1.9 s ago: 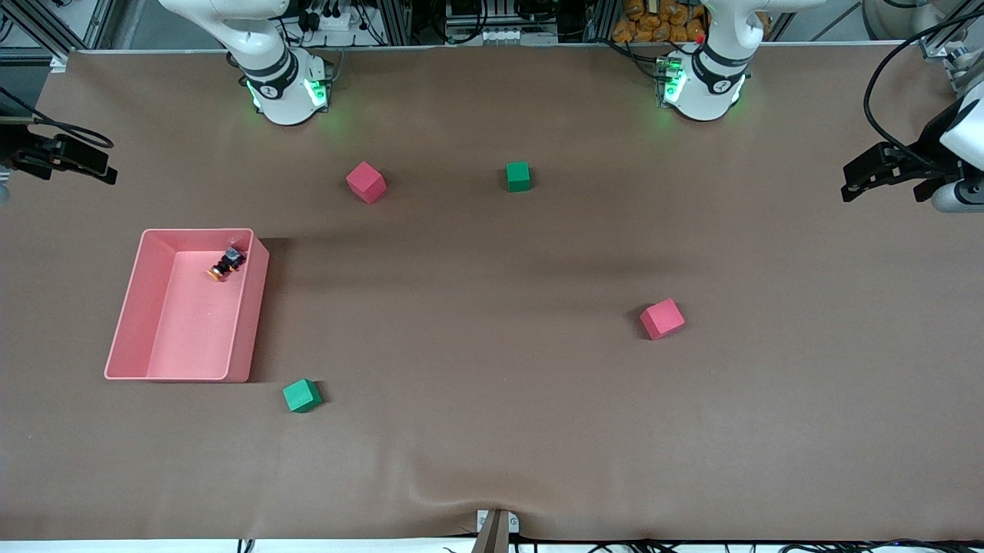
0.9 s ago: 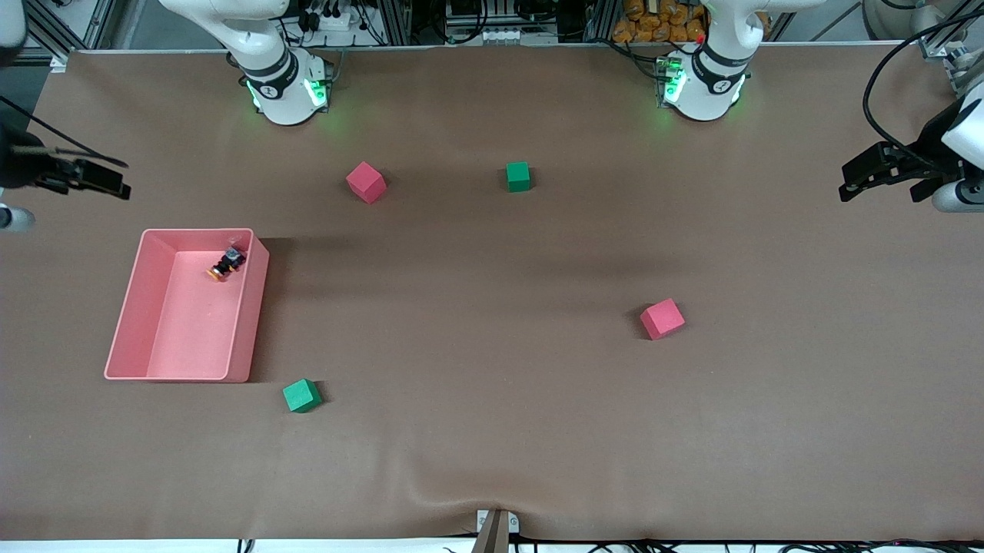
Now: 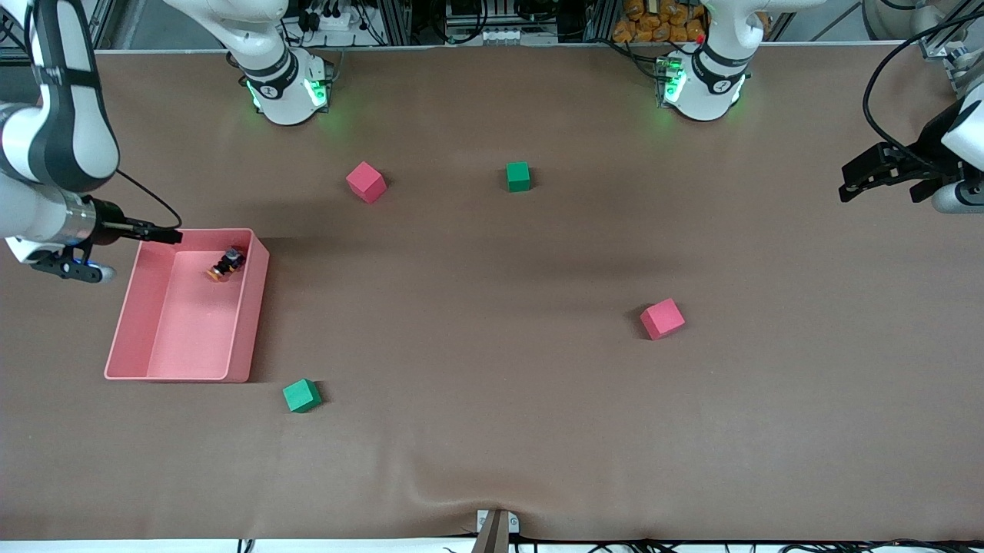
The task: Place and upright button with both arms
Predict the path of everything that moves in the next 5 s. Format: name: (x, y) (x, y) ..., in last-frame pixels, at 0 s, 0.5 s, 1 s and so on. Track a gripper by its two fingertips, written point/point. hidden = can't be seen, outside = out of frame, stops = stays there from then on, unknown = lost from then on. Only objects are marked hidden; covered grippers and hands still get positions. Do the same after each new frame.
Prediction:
black push button with orange cap: (226, 264) (226, 264) (226, 264) (226, 264) (226, 264) (226, 264) (225, 264) (224, 264) (223, 264) (199, 270) (175, 278)
robot's right gripper: (137, 228)/(178, 237) (172, 246)/(209, 255) (193, 252)/(229, 263) (205, 259)/(240, 268) (207, 258)/(243, 267) (209, 258)/(244, 266) (214, 257)/(248, 265) (220, 260)/(237, 263) (220, 261)/(236, 263) (198, 267)/(215, 268) (168, 275)/(187, 275)

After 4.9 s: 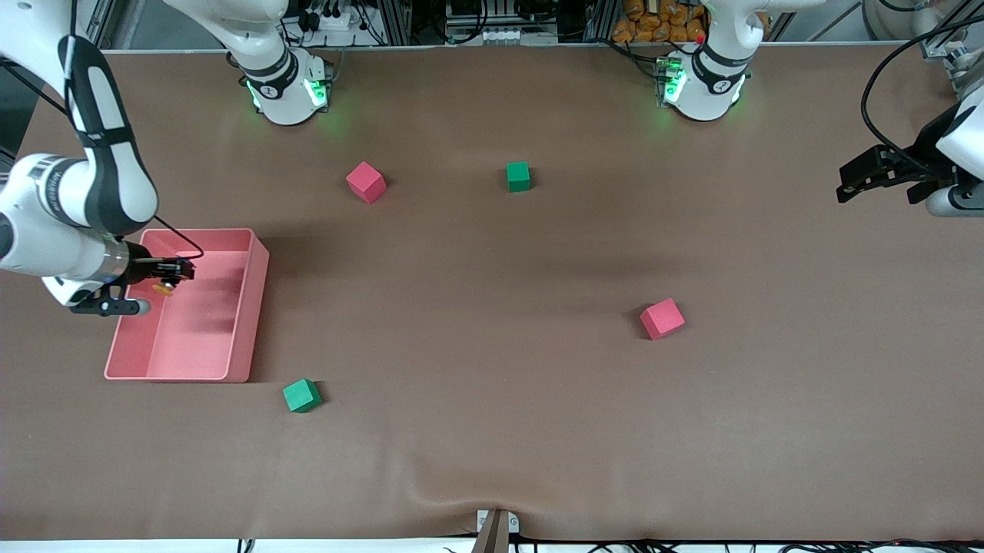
black push button with orange cap: (172, 275) (197, 301) hidden hidden hidden (521, 295) (521, 295) hidden (521, 295) stops
robot's left gripper: (842, 198)/(907, 198) (842, 198)/(907, 198) (842, 198)/(907, 198) (842, 198)/(907, 198) (842, 198)/(907, 198) (839, 200)/(904, 200) (837, 201)/(901, 201) (815, 202)/(875, 204) (773, 207)/(831, 213) (701, 235)/(756, 244) (630, 262)/(683, 269)
robot's right gripper: (171, 274)/(190, 274) (198, 303)/(219, 299) (309, 315)/(328, 308) (435, 299)/(454, 293) (487, 296)/(506, 292) (512, 288)/(530, 283) (500, 292)/(538, 283) (486, 304)/(528, 299) (376, 317)/(423, 308) (253, 291)/(303, 284) (141, 250)/(193, 248)

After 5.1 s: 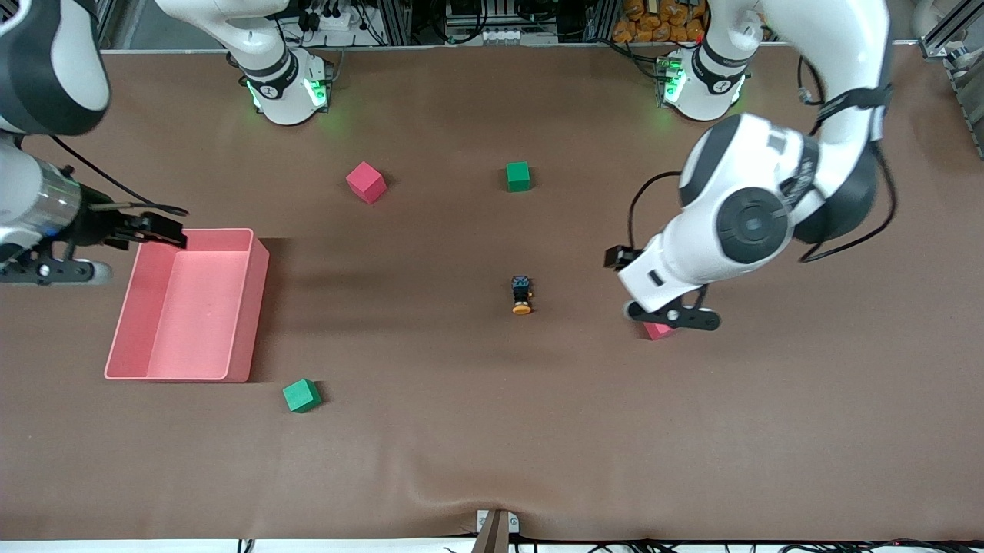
robot's left gripper: (617, 267)/(669, 274) (552, 287)/(600, 287) (515, 303)/(559, 300) (499, 305)/(540, 301) (491, 299)/(531, 295) (501, 298)/(540, 294) (506, 296)/(539, 292) (508, 294)/(536, 292) (510, 294)/(534, 292) (512, 295)/(530, 293) (508, 296)/(526, 293)
robot's right gripper: (129, 243)/(182, 242) (87, 226)/(143, 228) (50, 218)/(105, 224) (34, 204)/(91, 210) (38, 206)/(95, 212) (17, 207)/(77, 212) (30, 217)/(92, 220) (31, 217)/(92, 220) (32, 217)/(93, 220) (7, 215)/(66, 223) (40, 208)/(98, 212)

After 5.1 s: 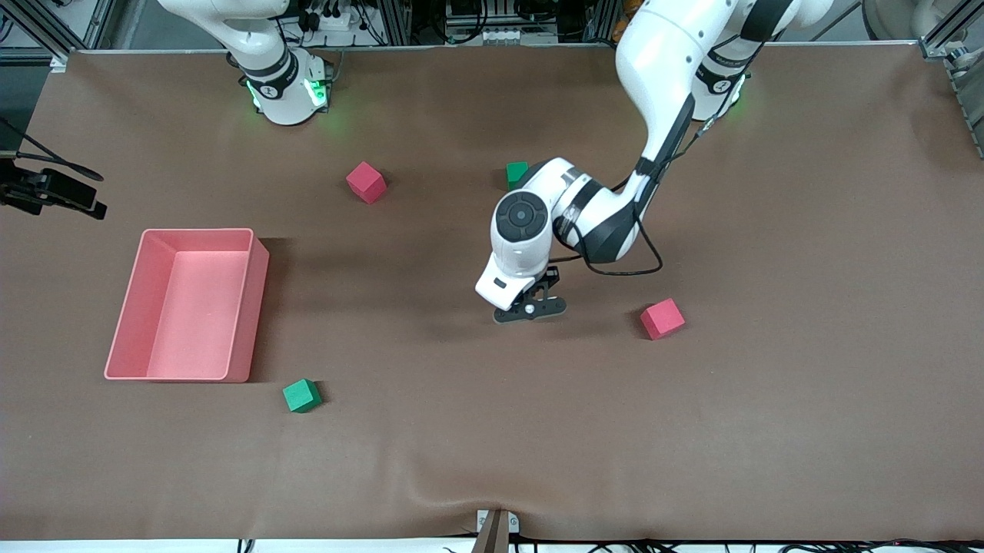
black push button with orange cap: (523, 293) (518, 285) (511, 265) (498, 260) (484, 255) (478, 247) stops
robot's left gripper: (511, 295)/(530, 292) (500, 281)/(518, 273) (501, 268)/(517, 256) (493, 260)/(509, 248) (479, 262)/(494, 252) (472, 254)/(486, 245) (478, 252)/(491, 243) (481, 253)/(495, 244) (481, 252)/(495, 244) (478, 253)/(498, 241) (469, 252)/(500, 235)
robot's right gripper: (43, 209)/(101, 213) (39, 192)/(99, 196) (49, 190)/(109, 193) stops

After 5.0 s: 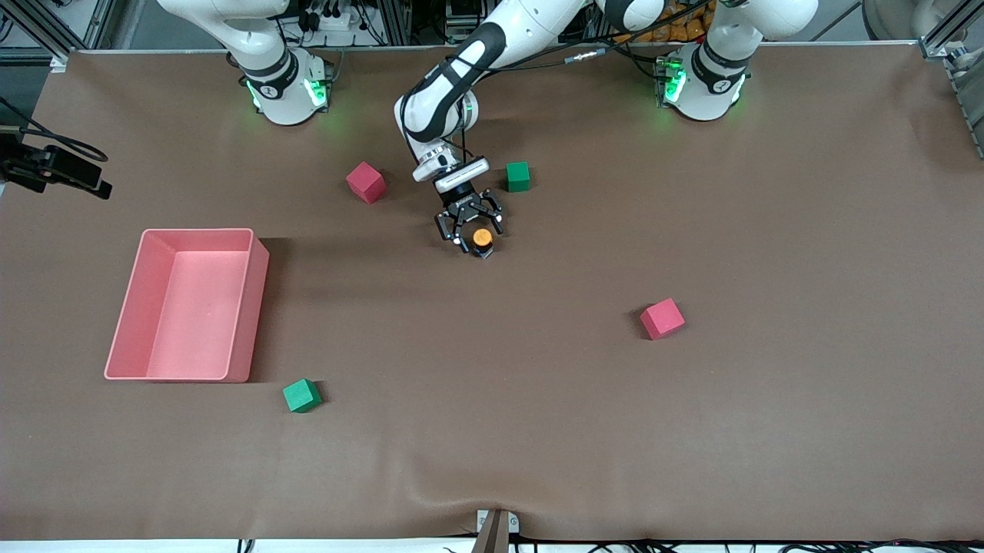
robot's left gripper: (469, 252)/(500, 235) (462, 240)/(494, 220) (453, 212)/(489, 188) (482, 226)/(523, 198) (545, 246)/(593, 216) (664, 258)/(721, 234) (787, 270)/(847, 255) (823, 241)/(875, 228) (838, 202)/(894, 190) (859, 205)/(922, 197) (876, 205)/(939, 196)
robot's right gripper: (47, 186)/(107, 192) (47, 186)/(107, 192) (47, 186)/(107, 192) (49, 187)/(109, 192) (50, 186)/(111, 191) (51, 186)/(112, 190) (52, 186)/(113, 190) (64, 184)/(126, 188) stops

